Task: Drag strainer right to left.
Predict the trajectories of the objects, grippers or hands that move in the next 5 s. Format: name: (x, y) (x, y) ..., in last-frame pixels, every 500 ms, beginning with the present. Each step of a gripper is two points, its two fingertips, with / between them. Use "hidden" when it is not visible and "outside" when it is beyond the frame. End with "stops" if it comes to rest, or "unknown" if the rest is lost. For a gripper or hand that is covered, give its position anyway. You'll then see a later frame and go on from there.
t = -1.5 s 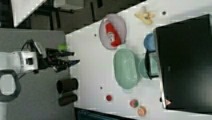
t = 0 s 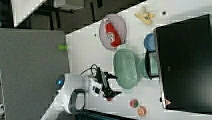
green oval strainer: (125, 69) (125, 69) (125, 68) (123, 68) (121, 67) (114, 71) (108, 73) (103, 73) (99, 72) (91, 72) (90, 73)
robot gripper: (118, 78)/(122, 92) (123, 70)/(126, 84) (126, 64)/(129, 77) (123, 64)/(126, 77) (120, 63)/(122, 76) (113, 68)/(115, 80) (108, 69)/(110, 81) (103, 69)/(104, 80) (98, 67)/(99, 78) (93, 68)/(93, 78) (90, 68)/(90, 78)

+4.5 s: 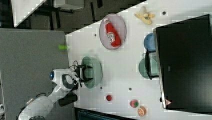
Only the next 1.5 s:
robot gripper: (93, 68)/(93, 78) (90, 68)/(90, 78) (80, 70)/(80, 81) (64, 72)/(63, 86)

